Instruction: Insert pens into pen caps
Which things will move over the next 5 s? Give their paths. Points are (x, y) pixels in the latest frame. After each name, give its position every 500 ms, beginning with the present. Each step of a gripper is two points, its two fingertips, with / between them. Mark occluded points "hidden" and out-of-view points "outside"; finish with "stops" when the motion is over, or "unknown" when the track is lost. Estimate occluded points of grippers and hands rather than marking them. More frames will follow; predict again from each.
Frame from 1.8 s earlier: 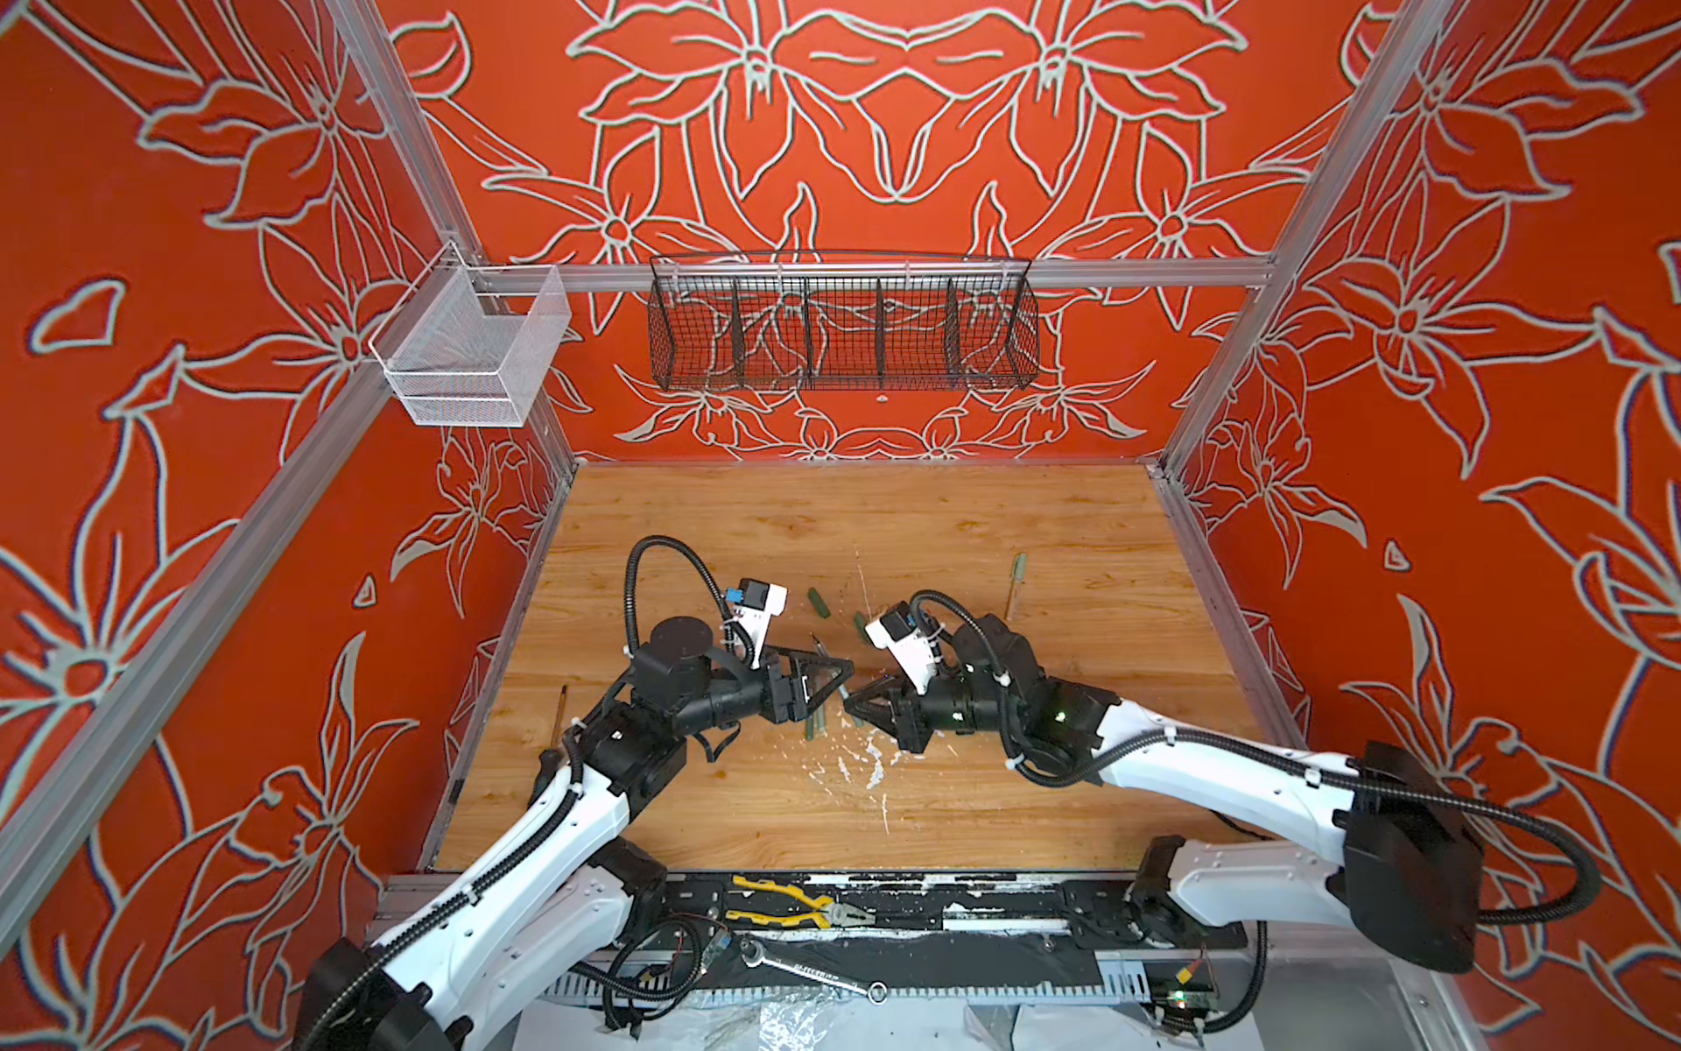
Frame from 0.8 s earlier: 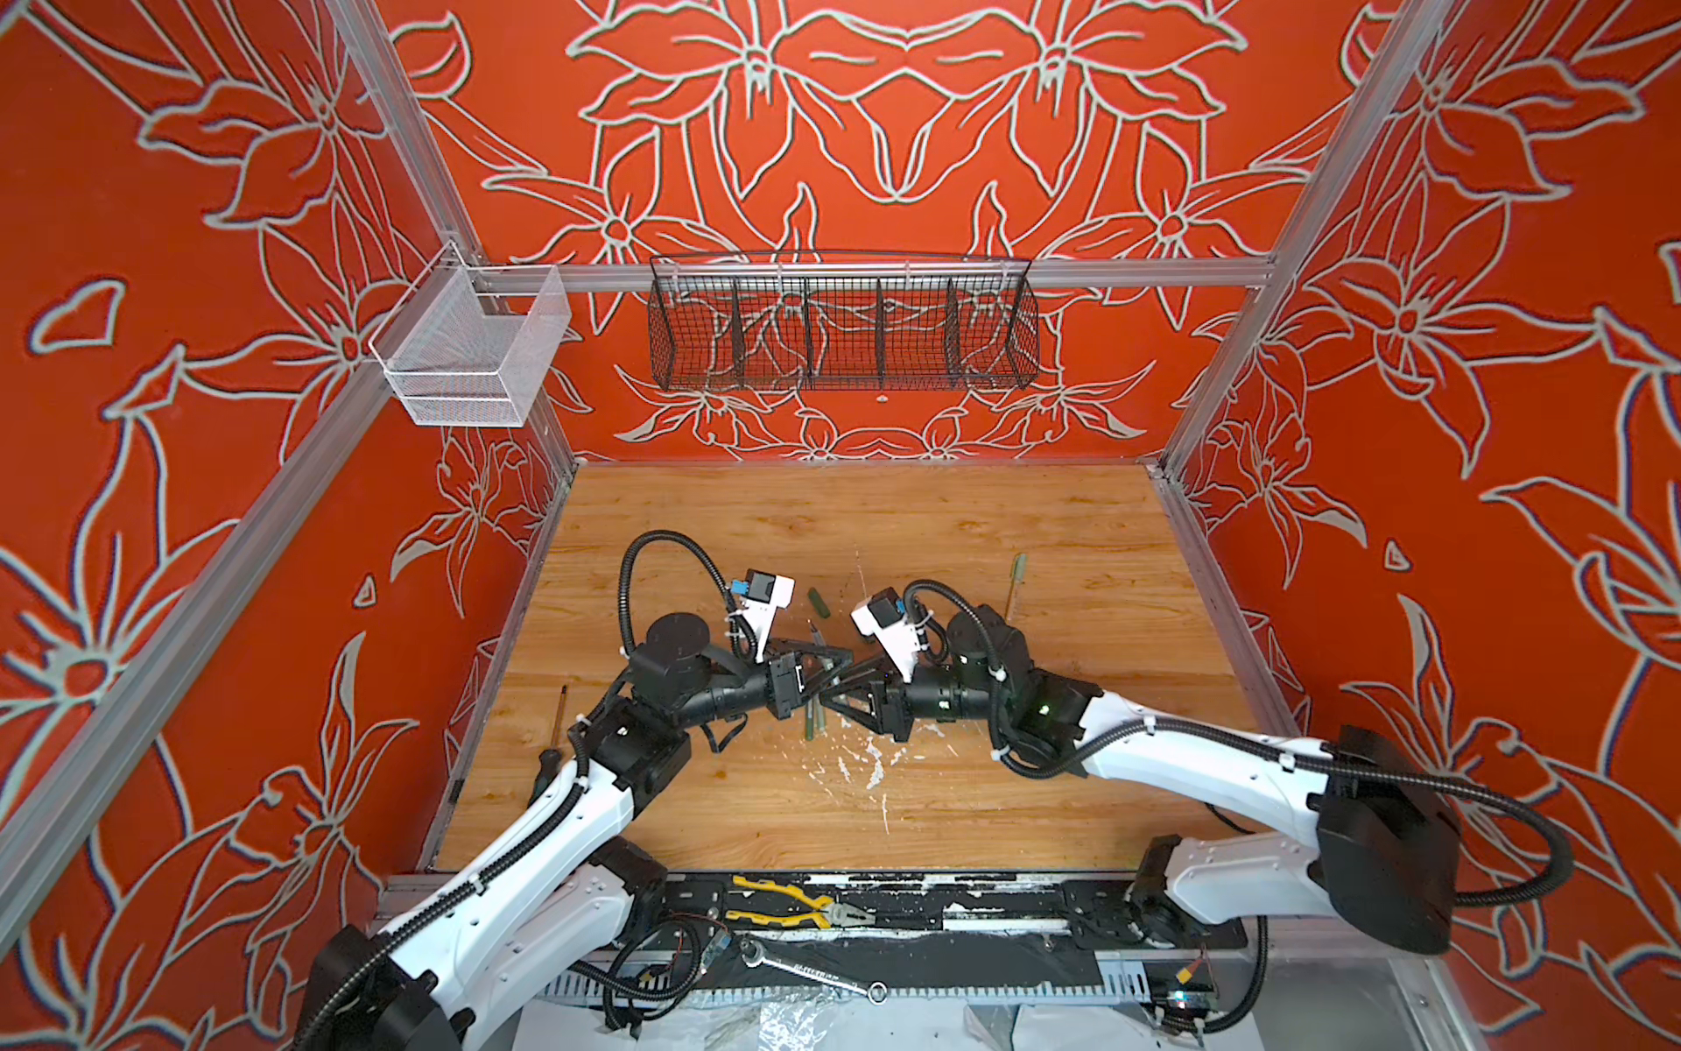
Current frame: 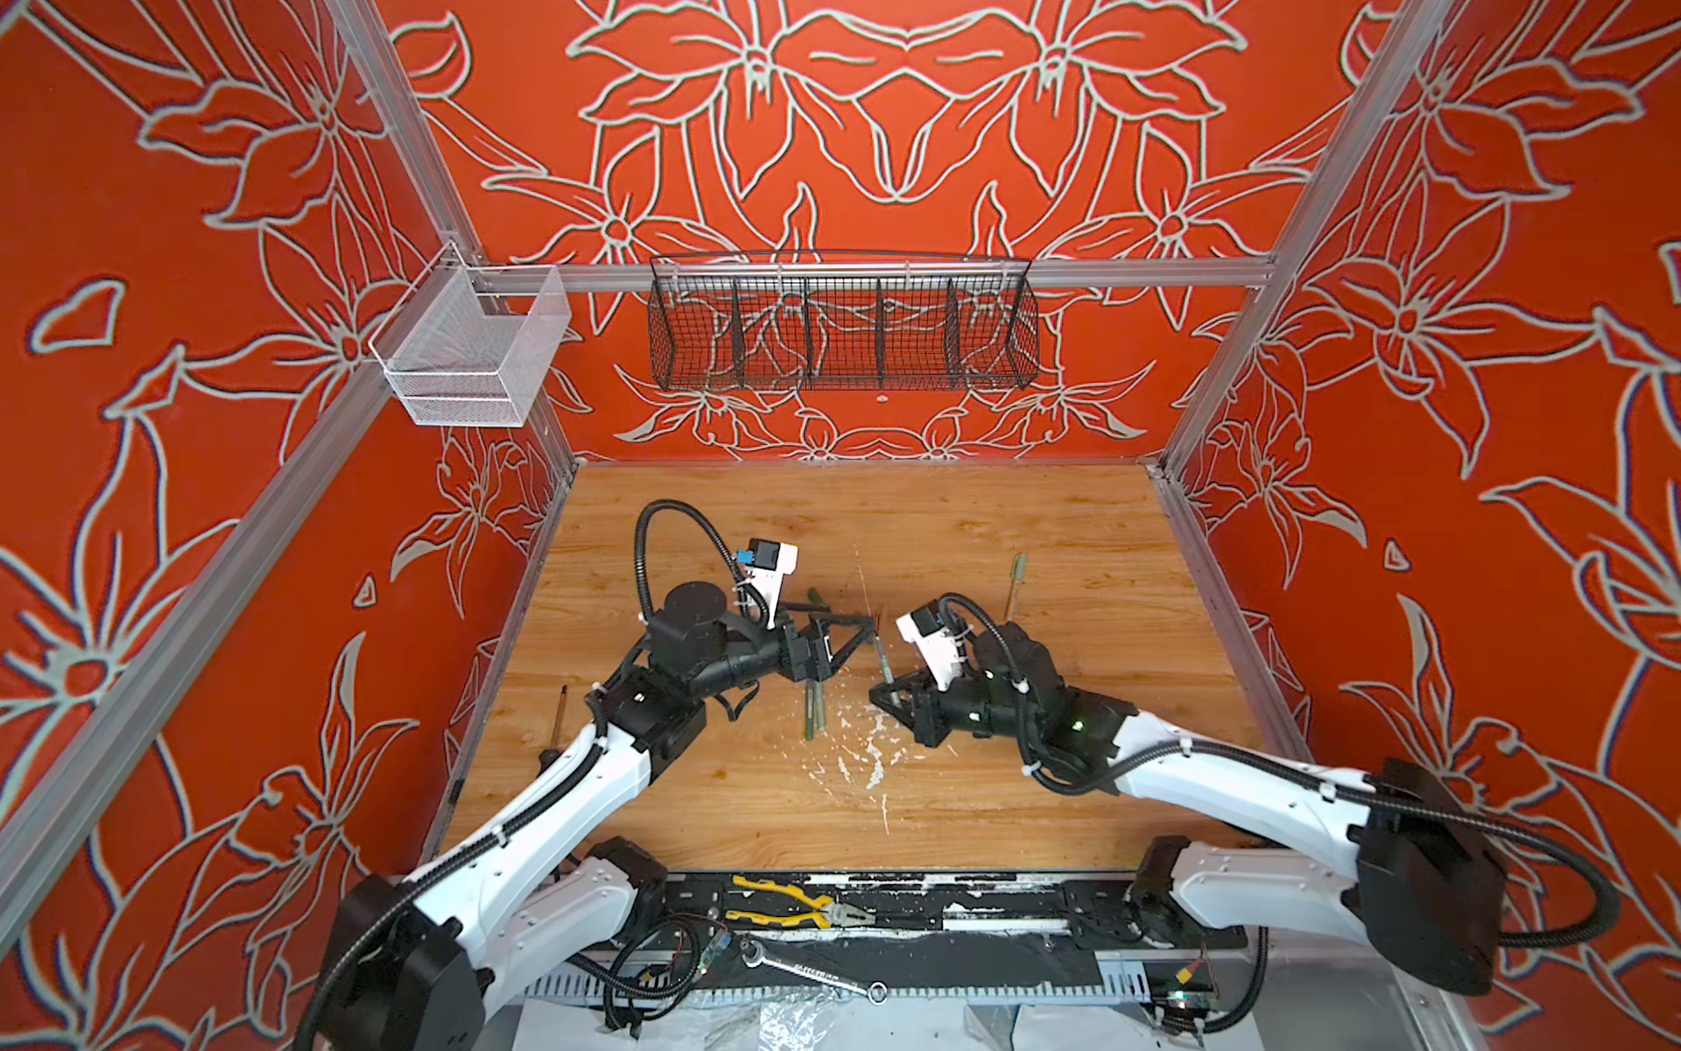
light green pen: (885, 670) (977, 667) (990, 684) (1005, 699) (1007, 706) (996, 708) (985, 709) (956, 715) (1024, 686) hidden hidden
light green pen cap: (864, 628) (864, 628) (864, 628) (864, 628) (864, 628) (863, 630) (862, 633) hidden hidden (1211, 757) (1211, 758)
left gripper: (875, 620)/(872, 631) (880, 583)/(880, 596) (855, 606)/(882, 608) (849, 616)/(884, 614) (853, 619)/(882, 618) (854, 623)/(877, 623) (854, 628)/(872, 628) (835, 615)/(851, 615) (838, 633)/(875, 631) (862, 633)/(922, 631) (868, 638)/(919, 636)
right gripper: (869, 691)/(869, 699) (959, 696)/(959, 704) (974, 713)/(974, 721) (989, 728)/(989, 736) (991, 735)/(992, 743) (982, 736)/(983, 744) (972, 736)/(972, 744) (946, 744)/(946, 751) (1009, 709)/(1011, 720) (1111, 678)/(1114, 688) (1172, 698)/(1176, 710)

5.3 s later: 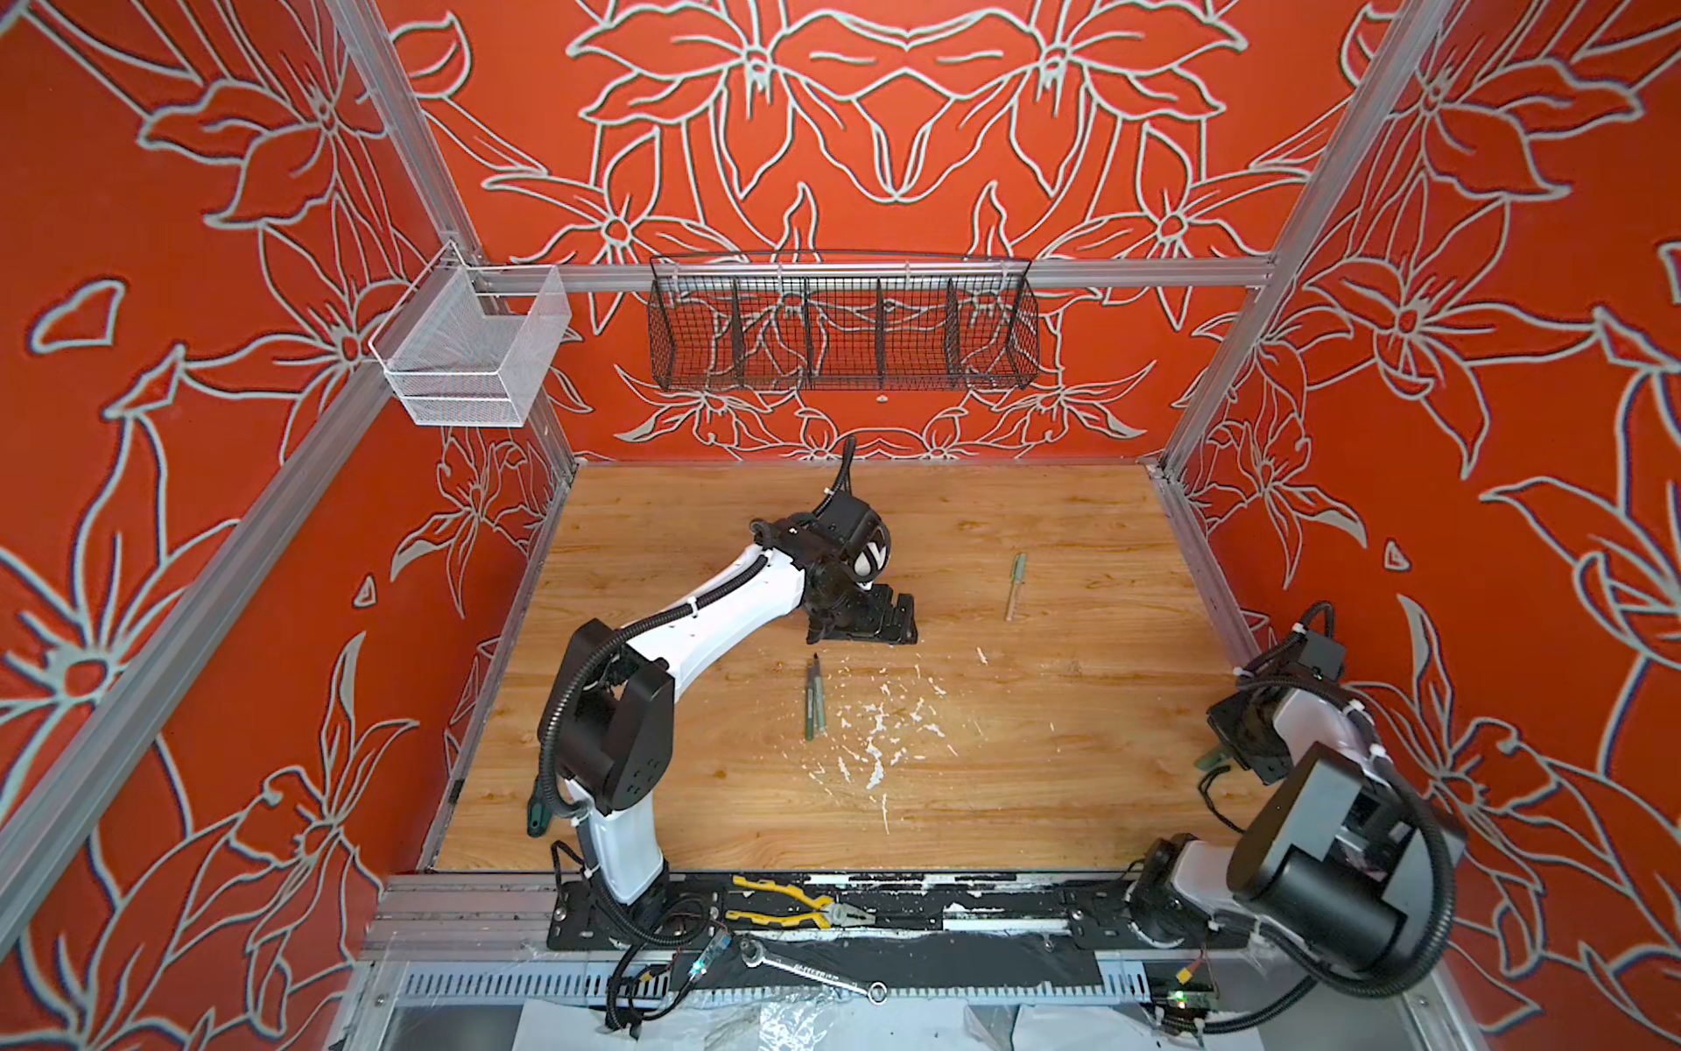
light green pen cap: (1211, 759) (1203, 759) (1203, 759) (1200, 762) hidden hidden hidden (1143, 703) (1143, 702) hidden hidden
left gripper: (872, 641)/(917, 638) (893, 638)/(911, 625) (890, 649)/(898, 631) (880, 646)/(888, 628) (880, 646)/(888, 628) (877, 651)/(884, 632) (880, 659)/(887, 643) (896, 666)/(904, 653) stops
right gripper: (1208, 709)/(1214, 723) (1179, 696)/(1185, 707) (1200, 707)/(1206, 717) (1185, 723)/(1195, 746) (1181, 726)/(1195, 751) (1171, 716)/(1185, 740) (1150, 695)/(1161, 716) (1140, 689)/(1155, 711) (1148, 691)/(1166, 715) (1048, 668)/(1064, 683) (977, 628)/(993, 637)

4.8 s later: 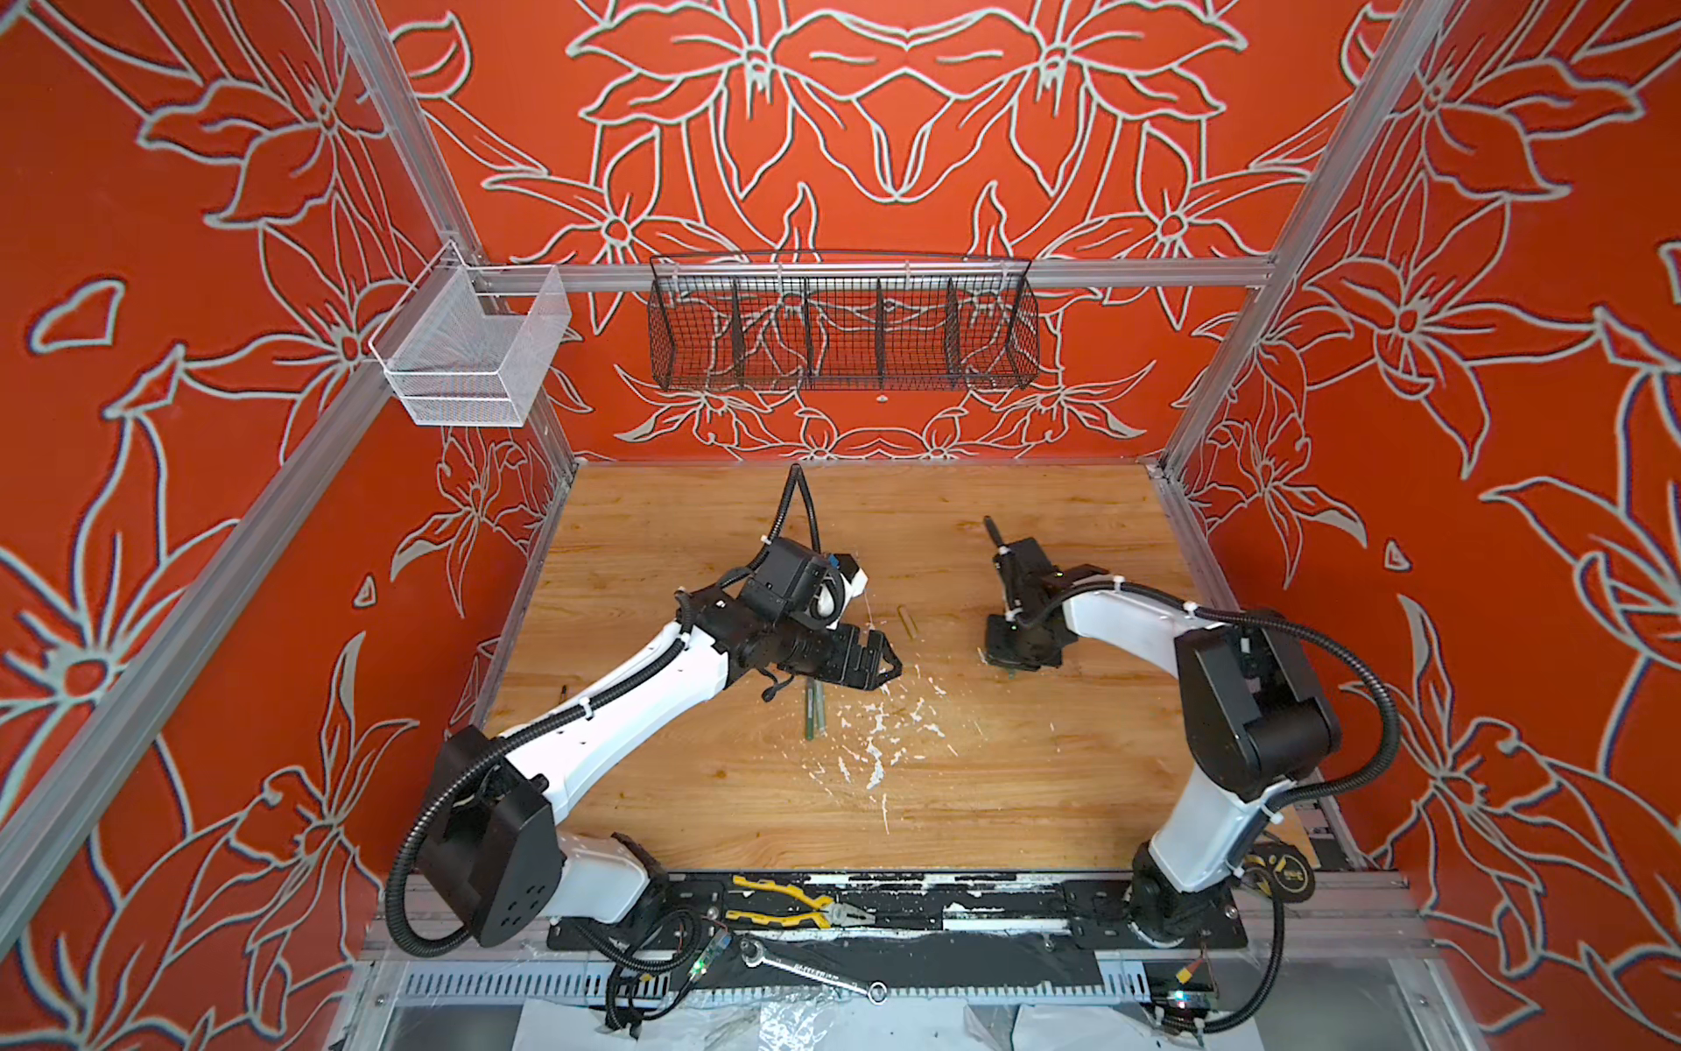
left gripper: (896, 675)/(904, 665) (888, 673)/(893, 662) (869, 667)/(877, 654) (867, 665)/(872, 654) (903, 662)/(913, 651) (940, 659)/(955, 648) (946, 652)/(963, 640) (908, 638)/(920, 626) (873, 633)/(881, 617) (861, 639)/(867, 623) (848, 645)/(854, 629)
right gripper: (988, 654)/(1003, 665) (961, 589)/(977, 596) (956, 607)/(972, 615) (974, 631)/(990, 638) (997, 672)/(1015, 681) (1019, 713)/(1039, 723) (1022, 718)/(1041, 729) (998, 667)/(1012, 680) (975, 639)/(988, 652) (967, 640)/(981, 652) (960, 641)/(973, 652)

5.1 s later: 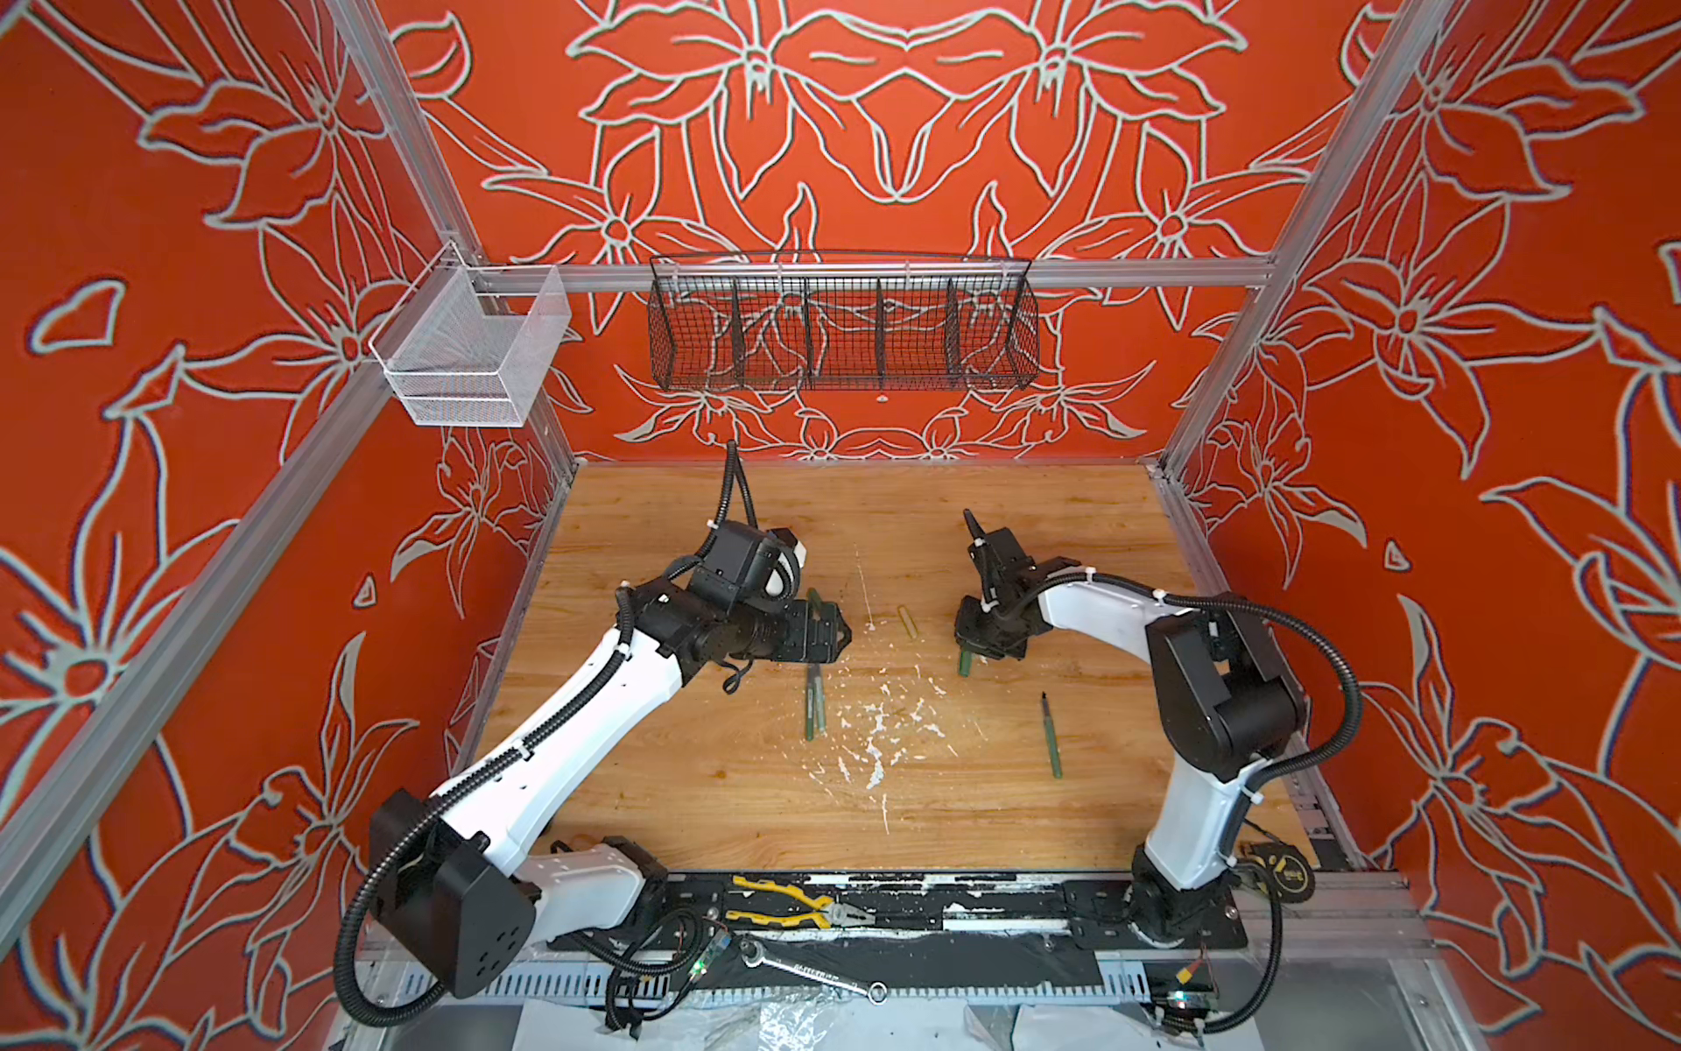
light green pen: (1051, 736) (1051, 736) (1051, 736) (1051, 736) (1051, 736) (1051, 736) (1051, 736) (1051, 736) (1051, 736) (1047, 735) (1015, 720)
light green pen cap: (964, 660) (954, 658) (934, 658) (908, 660) (905, 663) (906, 682) (886, 681) (861, 674) (853, 673) stops
left gripper: (846, 646)/(851, 631) (880, 664)/(884, 652) (912, 674)/(913, 662) (931, 673)/(927, 657) (932, 669)/(929, 659) (928, 667)/(928, 660) (909, 661)/(909, 653) (887, 653)/(887, 645) (881, 653)/(881, 645) stops
right gripper: (959, 641)/(972, 652) (949, 639)/(959, 648) (927, 640)/(934, 648) (900, 639)/(905, 648) (897, 634)/(900, 644) (896, 631)/(901, 648) (935, 655)/(940, 674) (983, 685)/(988, 706) (1014, 732)/(1036, 744) (1031, 758)/(1058, 763) (1009, 739)/(1022, 746)

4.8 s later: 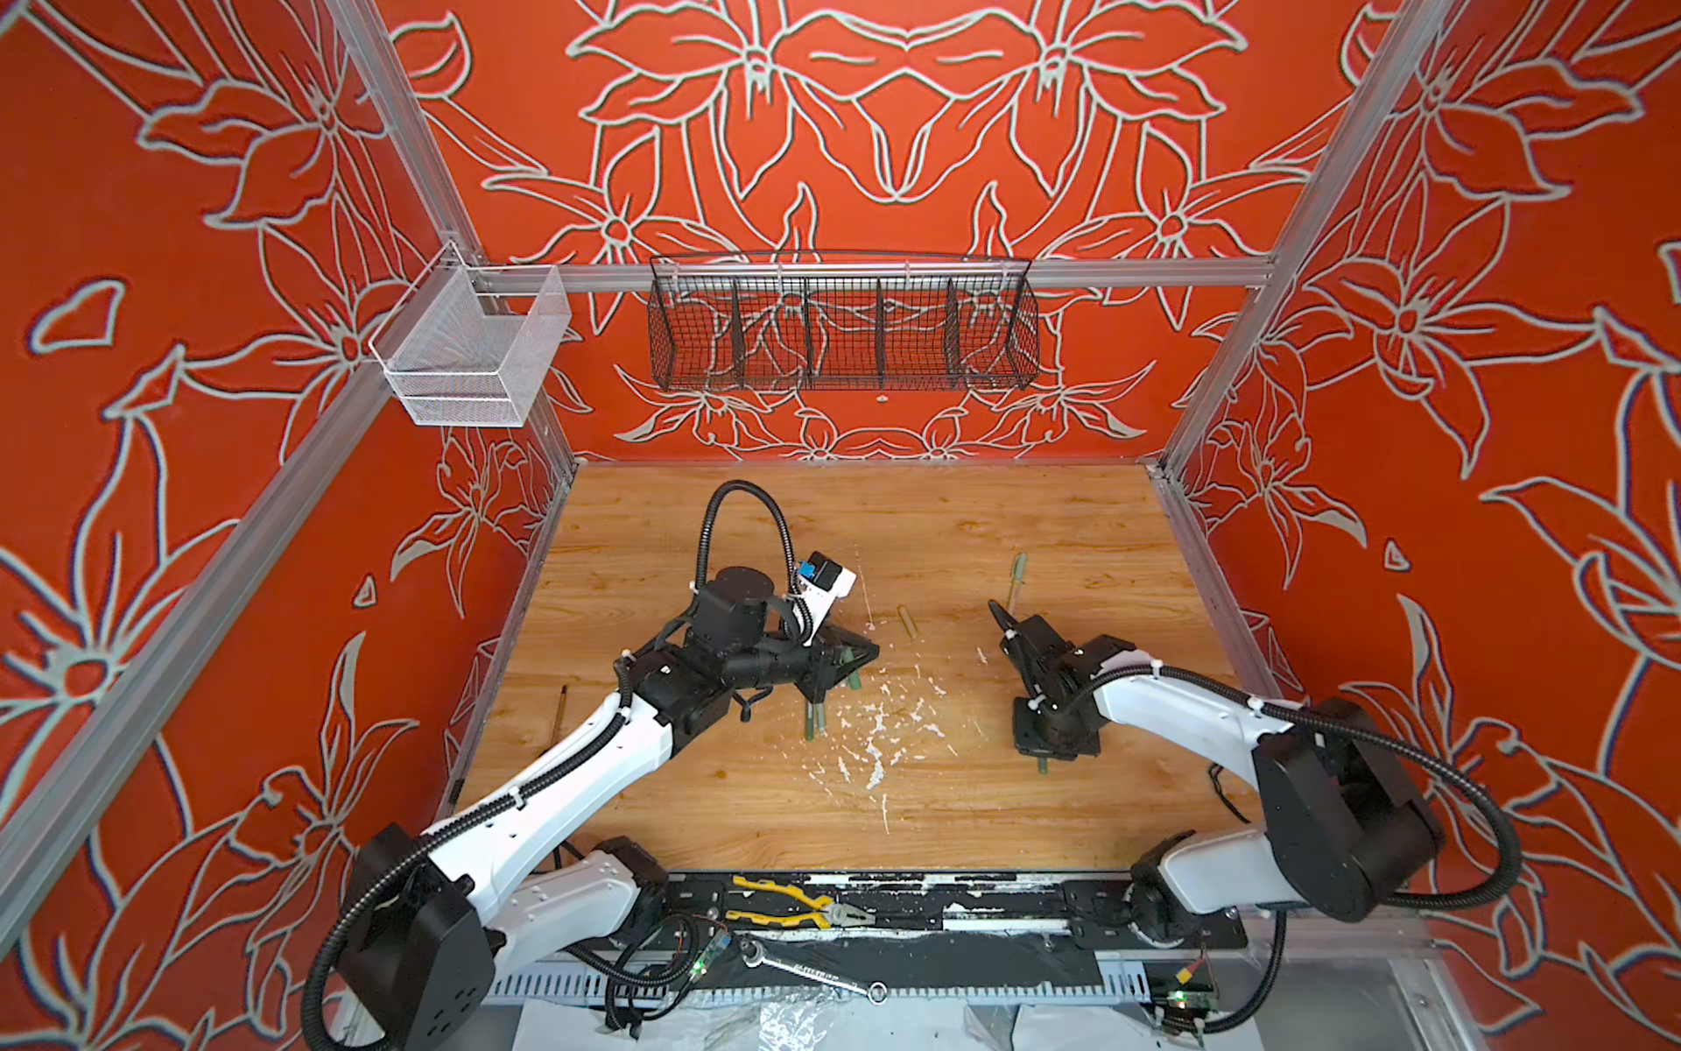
light green pen: (1043, 733) (974, 702) (896, 732) (863, 748) (860, 733) (857, 718) (856, 712) stops
light green pen cap: (851, 673) (838, 665) (821, 643) (822, 644) (829, 653) (835, 661) (835, 665) (835, 665) (835, 665) (827, 656) (816, 644)
left gripper: (880, 654)/(880, 646) (864, 641)/(864, 633) (847, 619)/(847, 611) (851, 621)/(851, 613) (858, 631)/(858, 623) (864, 640)/(864, 632) (864, 644)/(864, 636) (864, 644)/(864, 636) (864, 644)/(864, 636) (856, 633)/(856, 625) (843, 620)/(843, 612)
right gripper: (1032, 751)/(1051, 757) (974, 720)/(980, 730) (900, 755)/(902, 763) (871, 771)/(871, 778) (868, 759)/(869, 767) (865, 748)/(867, 756) (864, 744)/(867, 751) stops

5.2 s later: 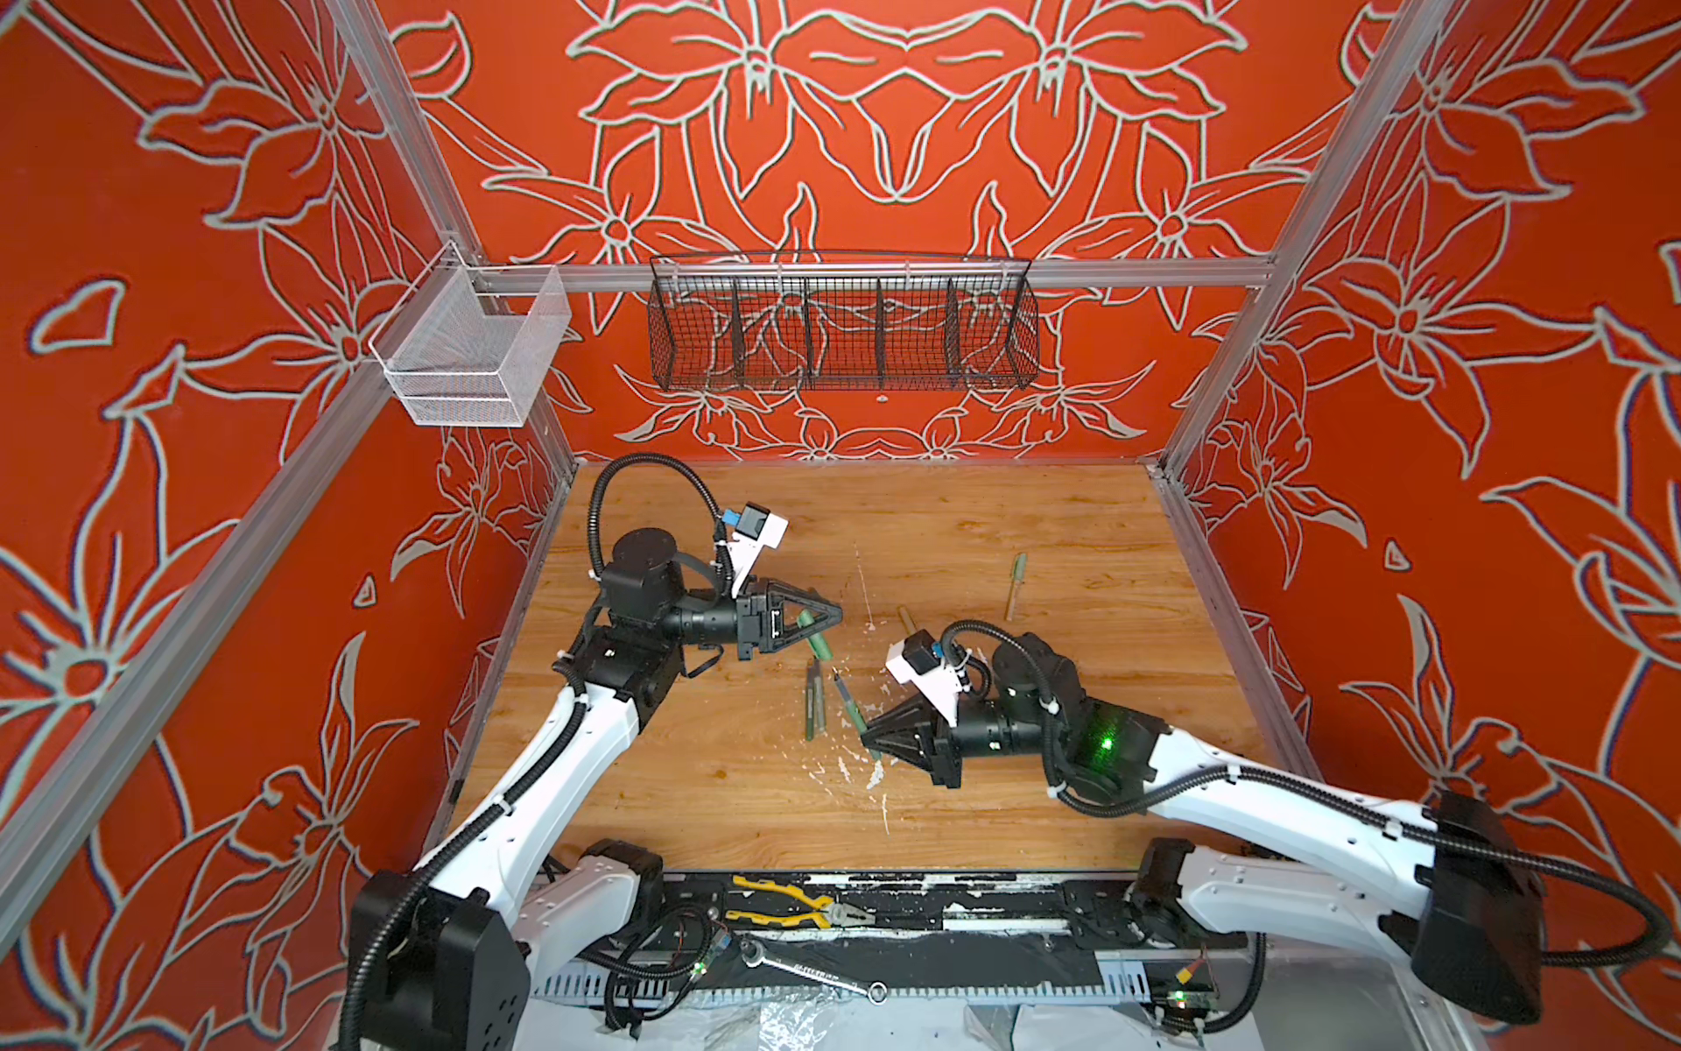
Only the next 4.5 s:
light green pen: (848, 702) (850, 702) (854, 700) (858, 682) (859, 665) (860, 657) (862, 649) (862, 652) (862, 655) (859, 667)
light green pen cap: (817, 641) (830, 658) (843, 670) (850, 653) (850, 633) (851, 626) stops
left gripper: (843, 617)/(843, 610) (859, 636)/(859, 628) (873, 649)/(873, 641) (880, 670)/(884, 657) (873, 675)/(877, 658) (868, 657)/(868, 645) stops
right gripper: (859, 733)/(859, 741) (861, 735)/(861, 743) (862, 736)/(863, 744) (862, 717)/(863, 725) (862, 699)/(862, 707) (863, 692)/(863, 699) (863, 682)/(863, 690) (856, 672)/(857, 684) (849, 662)/(852, 678) (840, 673)/(842, 685)

